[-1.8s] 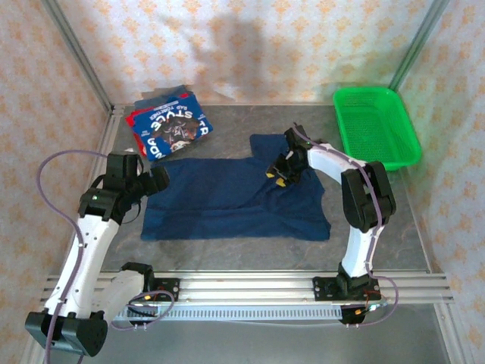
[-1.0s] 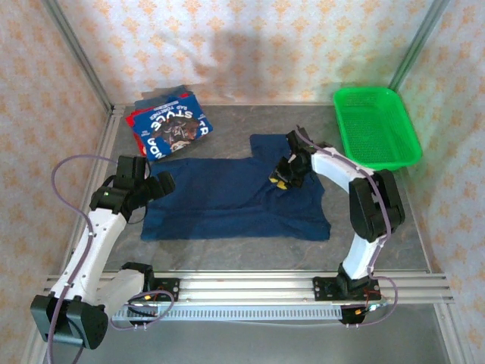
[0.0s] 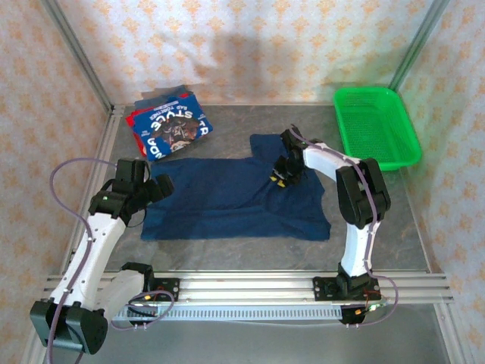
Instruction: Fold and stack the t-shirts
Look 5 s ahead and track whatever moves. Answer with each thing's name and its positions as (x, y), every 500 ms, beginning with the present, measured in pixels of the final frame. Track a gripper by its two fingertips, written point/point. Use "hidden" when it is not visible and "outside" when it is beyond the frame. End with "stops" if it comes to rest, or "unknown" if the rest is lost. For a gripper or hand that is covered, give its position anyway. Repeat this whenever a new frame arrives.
navy blue t-shirt: (242, 196) (242, 196) (242, 196) (242, 196) (246, 201) (250, 205) stops
robot's left gripper: (141, 195)/(165, 184) (140, 196)/(165, 185) (141, 201)/(166, 189) (143, 199)/(168, 187) (155, 211)/(174, 201) (158, 232)/(175, 222) (162, 204)/(182, 191) (167, 164)/(188, 151) (159, 168)/(179, 154) (160, 176)/(179, 163) (160, 179)/(180, 166)
robot's right gripper: (275, 180)/(279, 183) (274, 178)/(275, 179) (263, 170)/(273, 177) (305, 149)/(320, 163) (288, 185)/(301, 198) (305, 211)/(320, 223) (308, 174)/(324, 187) (299, 135)/(311, 142) (301, 141)/(308, 146) (290, 145)/(291, 145) (294, 142)/(300, 146)

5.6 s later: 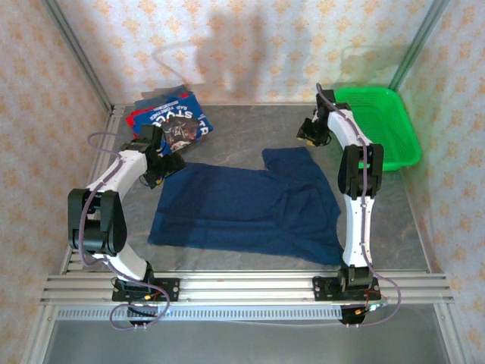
robot's right gripper: (300, 139)/(307, 142) (301, 149)/(301, 149) (303, 153)/(303, 153) (296, 171)/(300, 173) (301, 153)/(310, 159) (298, 159)/(304, 165) (294, 163)/(294, 163) (285, 171)/(285, 171) (278, 178)/(287, 179) (284, 176)/(292, 179) (284, 179)/(291, 182)

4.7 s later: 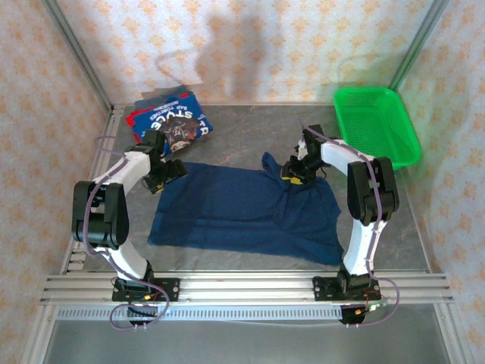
robot's left gripper: (163, 187)/(182, 175) (163, 187)/(182, 175) (163, 186)/(182, 175) (163, 186)/(182, 175) (160, 169)/(180, 160) (168, 169)/(180, 164) (174, 183)/(178, 182) (164, 177)/(180, 169) (161, 162)/(173, 155) (165, 167)/(176, 162) (167, 167)/(168, 166)
robot's right gripper: (284, 178)/(291, 181) (285, 180)/(293, 183) (286, 182)/(292, 184) (288, 181)/(289, 181) (295, 158)/(295, 158) (302, 154)/(302, 154) (306, 156)/(307, 156) stops

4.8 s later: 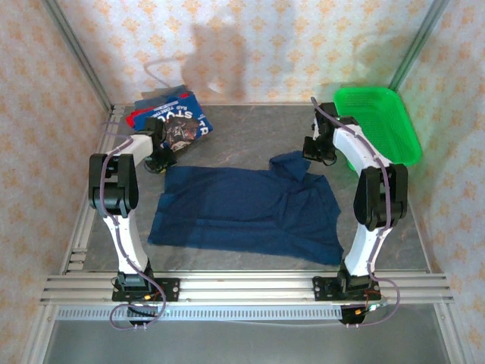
navy blue t-shirt: (251, 209) (251, 208) (250, 204) (250, 202) (250, 204) (249, 207) (249, 214) (249, 218) (248, 220) stops
robot's left gripper: (165, 168)/(172, 165) (172, 155)/(172, 155) (169, 148)/(169, 148) (168, 145)/(168, 145) (166, 151)/(166, 151) (163, 161)/(163, 161) (155, 171)/(155, 171) (153, 183)/(153, 183) (151, 198)/(151, 198) (149, 201)/(149, 201) (142, 203)/(156, 196)
robot's right gripper: (309, 158)/(310, 158) (309, 144)/(309, 144) (316, 126)/(316, 126) (316, 130)/(316, 130) (319, 141)/(320, 141) (327, 166)/(327, 166) (334, 184)/(334, 184) (339, 206)/(340, 206) (341, 218)/(342, 218) (339, 231)/(339, 231) (330, 243)/(330, 243)

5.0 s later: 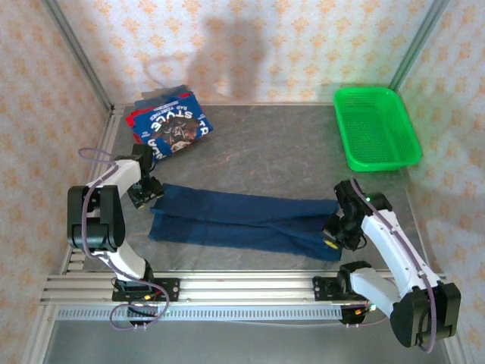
robot's left gripper: (142, 203)/(156, 197) (160, 185)/(173, 178) (190, 183)/(203, 177) (197, 188)/(209, 184) (196, 193)/(208, 189) (209, 190)/(221, 187) stops
robot's right gripper: (330, 243)/(330, 243) (322, 236)/(336, 246) (302, 214)/(312, 219) (293, 219)/(300, 221) (296, 221)/(297, 222) (298, 213)/(306, 215) (299, 219)/(307, 220) (297, 221)/(305, 223) (298, 221)/(298, 221) (284, 224)/(284, 224) (276, 227)/(282, 229)

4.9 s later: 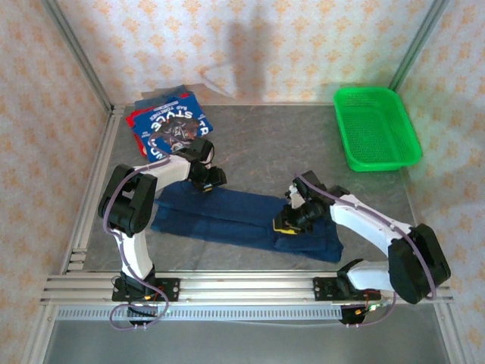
robot's right gripper: (276, 228)/(282, 230) (289, 225)/(296, 227) (296, 239)/(303, 242) (301, 233)/(309, 238) (281, 224)/(284, 225) (290, 250)/(291, 251) (298, 233)/(300, 234) (304, 241)/(305, 241) (305, 239)/(306, 240) (293, 233)/(294, 233) (303, 253)/(303, 253)

